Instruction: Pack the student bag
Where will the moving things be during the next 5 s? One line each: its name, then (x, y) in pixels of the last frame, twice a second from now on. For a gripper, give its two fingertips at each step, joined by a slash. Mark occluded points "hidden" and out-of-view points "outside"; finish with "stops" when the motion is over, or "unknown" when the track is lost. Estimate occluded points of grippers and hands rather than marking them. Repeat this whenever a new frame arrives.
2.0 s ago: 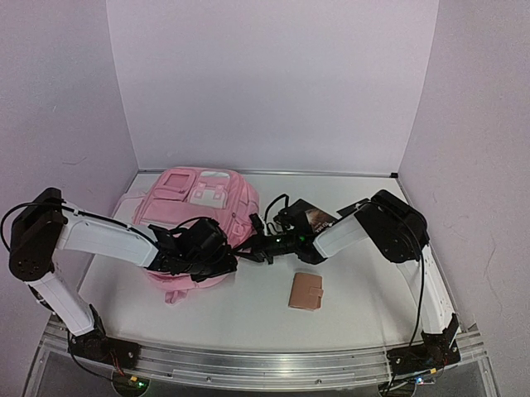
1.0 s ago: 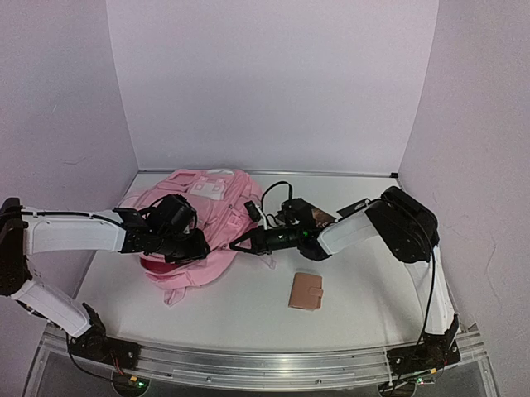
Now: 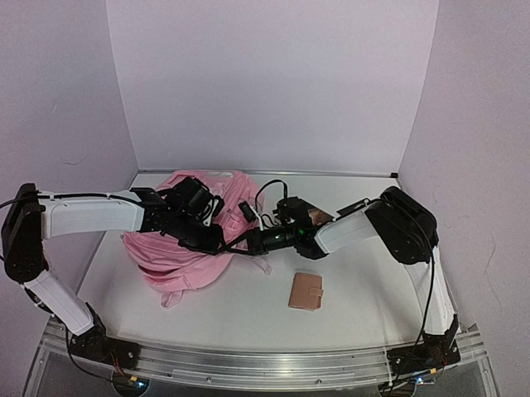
left gripper: (220, 246)/(218, 250) (222, 255)/(220, 259) (224, 265)/(222, 269) (232, 272)/(228, 276) (223, 275)/(220, 279) (217, 274)/(214, 278) (213, 270)/(211, 274) (214, 274)/(212, 278) (220, 271)/(217, 275) (223, 265)/(220, 269) (225, 258)/(223, 262)
right gripper: (221, 247)/(223, 250) (224, 248)/(225, 251) (227, 250)/(228, 253) (233, 252)/(235, 256) (231, 252)/(232, 256) stops

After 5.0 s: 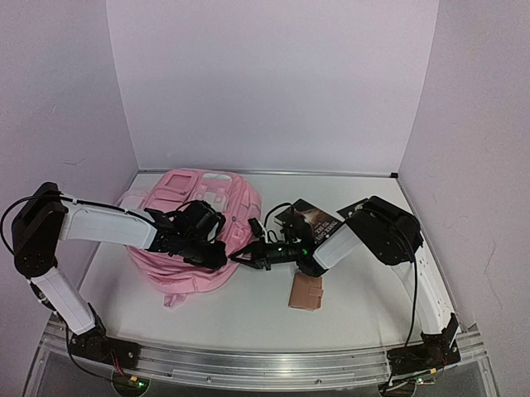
left gripper: (225, 258)/(223, 262) (234, 259)/(231, 263) (244, 261)/(241, 265) (235, 261)/(233, 265) (229, 261)/(226, 265) (227, 260)/(224, 264) (226, 259)/(223, 263) (226, 258)/(223, 262) (228, 257)/(225, 260) (226, 261)/(223, 265) (217, 263)/(213, 267)
right gripper: (229, 256)/(230, 259) (230, 256)/(231, 259) (230, 256)/(231, 259) (230, 256)/(231, 260) (230, 257)/(230, 260) (229, 257)/(230, 261) (229, 258)/(230, 261) (230, 257)/(231, 261) (231, 251)/(233, 255) (230, 248)/(232, 251) (230, 243)/(231, 246)

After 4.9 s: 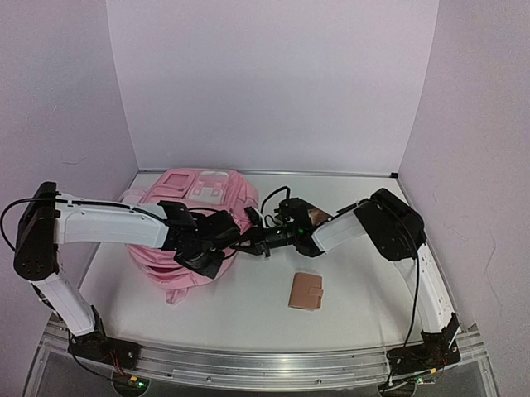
left gripper: (217, 264)/(214, 267) (214, 260)/(211, 263) (226, 263)/(223, 266) (233, 261)/(230, 264) (230, 262)/(227, 266) (222, 265)/(219, 270) (219, 257)/(218, 262) (220, 250)/(219, 254) (224, 254)/(223, 258) (227, 251)/(226, 255) (222, 250)/(221, 255)
right gripper: (229, 244)/(230, 247) (234, 234)/(236, 237) (252, 210)/(260, 222) (241, 241)/(247, 251) (233, 248)/(237, 255) (227, 245)/(229, 249) stops

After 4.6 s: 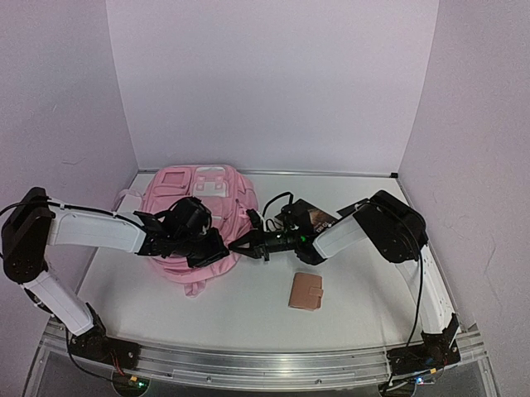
left gripper: (228, 250)/(227, 254) (220, 251)/(219, 255) (198, 256)/(197, 260) (196, 258)/(194, 262) (219, 254)/(217, 258) (229, 250)/(228, 254) (222, 251)/(220, 255) (221, 254)/(219, 258) (220, 257)/(219, 261) (221, 258)/(219, 262) (192, 255)/(190, 259)
right gripper: (229, 245)/(229, 248) (224, 246)/(225, 249) (233, 240)/(234, 243) (240, 233)/(244, 239) (247, 226)/(260, 236) (233, 250)/(248, 261) (240, 250)/(242, 252) (238, 245)/(247, 252) (235, 241)/(252, 252) (241, 245)/(243, 248) (247, 242)/(249, 246)

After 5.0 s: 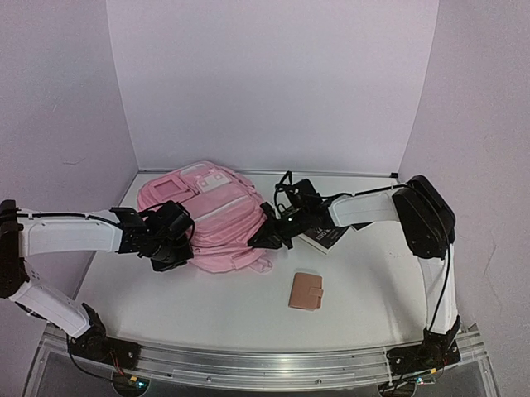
pink backpack: (206, 216) (211, 220) (213, 222) (213, 222) (212, 222) (208, 224) (207, 226) (211, 226) (213, 226) stops
left gripper: (190, 255)/(188, 259) (165, 246)/(163, 251) (158, 245)/(156, 249) (182, 257)/(181, 261) (201, 266)/(200, 270) (183, 265)/(182, 269) (170, 258)/(167, 263) (167, 237)/(162, 244) (178, 244)/(174, 252) (186, 248)/(183, 253) (184, 235)/(182, 240)
right gripper: (248, 242)/(249, 246) (260, 244)/(262, 247) (267, 245)/(269, 248) (267, 244)/(269, 247) (266, 243)/(268, 247) (265, 246)/(266, 249) (261, 250)/(264, 253) (250, 258)/(261, 263) (262, 217)/(274, 220) (259, 231)/(267, 232) (263, 224)/(268, 225)

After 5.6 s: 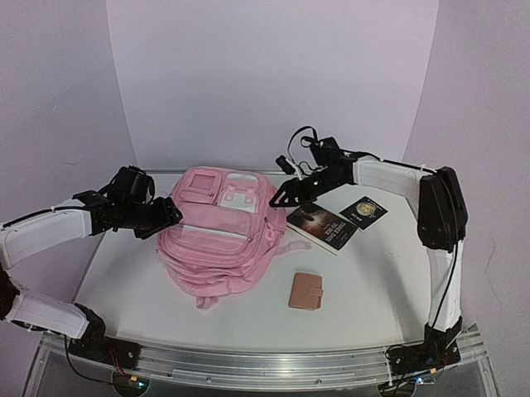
left gripper: (181, 213)/(177, 221) (182, 218)/(179, 225) (185, 222)/(181, 230) (195, 233)/(192, 240) (214, 266)/(205, 278) (220, 273)/(209, 284) (222, 276)/(213, 284) (221, 277)/(216, 281) (221, 276)/(216, 279) stops
right gripper: (270, 203)/(275, 206) (269, 215)/(273, 217) (268, 227)/(271, 229) (266, 230)/(268, 232) (266, 228)/(268, 231) (266, 232)/(269, 234) (266, 236)/(269, 238) (266, 239)/(268, 242) (263, 245)/(265, 248) (259, 252)/(262, 254) (256, 258)/(259, 260)

